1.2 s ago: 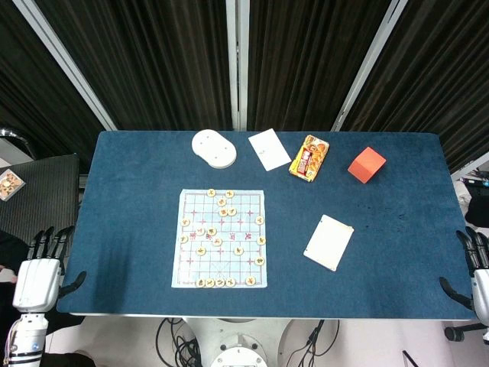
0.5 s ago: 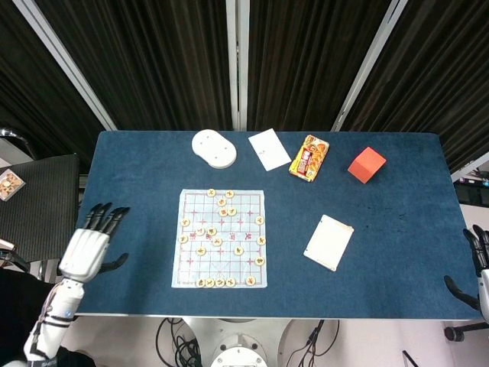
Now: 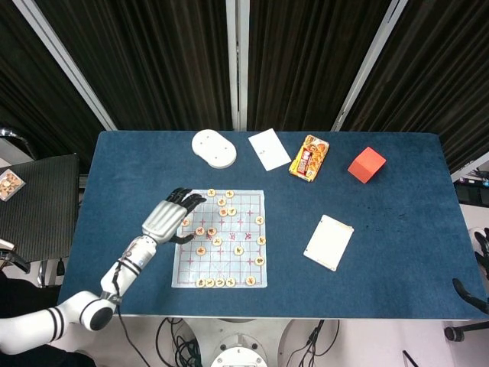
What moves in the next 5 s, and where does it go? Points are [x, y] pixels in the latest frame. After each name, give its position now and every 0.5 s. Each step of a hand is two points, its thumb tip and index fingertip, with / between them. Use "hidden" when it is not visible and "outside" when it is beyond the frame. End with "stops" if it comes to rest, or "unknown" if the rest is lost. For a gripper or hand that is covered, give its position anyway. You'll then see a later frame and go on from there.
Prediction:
round wooden xiangqi piece: [212, 231] [212, 231] [212, 231] [212, 231] [212, 230] [211, 228] [211, 223] [210, 210] [212, 204] stops
left robot hand: [193, 236]/[206, 200] [207, 237]/[217, 210] [210, 237]/[216, 220] [211, 237]/[214, 224] [212, 236]/[213, 225] [212, 234]/[213, 224] [211, 228]/[212, 218] [211, 215]/[213, 205] [213, 209]/[213, 199] [213, 208]/[216, 195] [208, 209]/[215, 188]

